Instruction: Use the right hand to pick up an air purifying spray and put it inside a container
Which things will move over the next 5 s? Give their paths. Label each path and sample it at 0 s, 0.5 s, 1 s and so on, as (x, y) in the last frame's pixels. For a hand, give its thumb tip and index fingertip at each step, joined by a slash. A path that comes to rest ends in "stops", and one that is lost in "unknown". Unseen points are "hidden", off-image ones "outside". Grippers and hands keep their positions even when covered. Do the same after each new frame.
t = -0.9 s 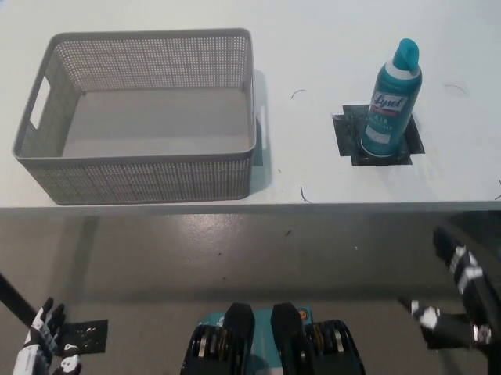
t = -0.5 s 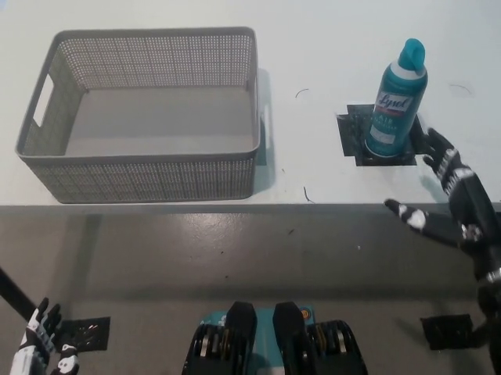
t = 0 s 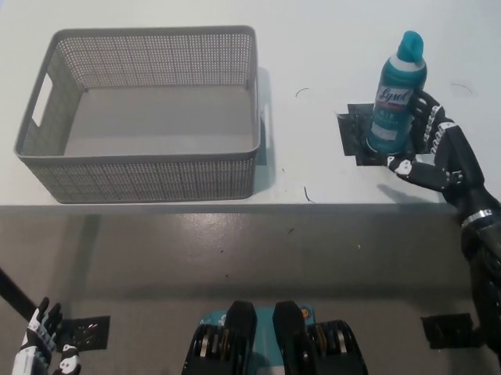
teal Lysol spray can: (398, 96) (406, 98) (406, 98) (406, 98) (405, 98) (406, 85) (405, 39) hidden (220, 3) (170, 55) (125, 162)
left robot hand: (67, 337)/(45, 298) (64, 337)/(42, 298) (63, 332)/(42, 293) (63, 330)/(41, 292) (61, 329)/(40, 289) (60, 327)/(40, 286) (62, 326)/(42, 286) (67, 327)/(46, 286) (79, 326)/(60, 286) (81, 323)/(66, 281) (81, 323)/(65, 282)
right robot hand: (375, 157)/(415, 91) (407, 155)/(449, 96) (407, 155)/(451, 98) (399, 130)/(442, 84) (390, 126)/(430, 90) (387, 106)/(424, 89) (392, 47)/(424, 48) outside (199, 3)/(240, 0) (167, 80)/(198, 50) (146, 95)/(170, 48)

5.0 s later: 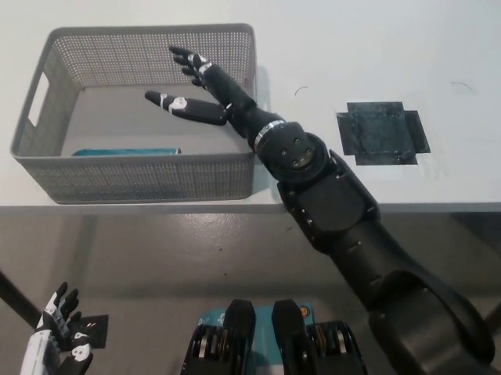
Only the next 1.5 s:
left robot hand: (81, 323)/(65, 282) (81, 323)/(65, 283) (79, 324)/(62, 284) (71, 318)/(51, 282)
right robot hand: (146, 95)/(170, 48) (170, 58)/(196, 0) (336, 226)/(366, 152) (384, 315)/(419, 250)

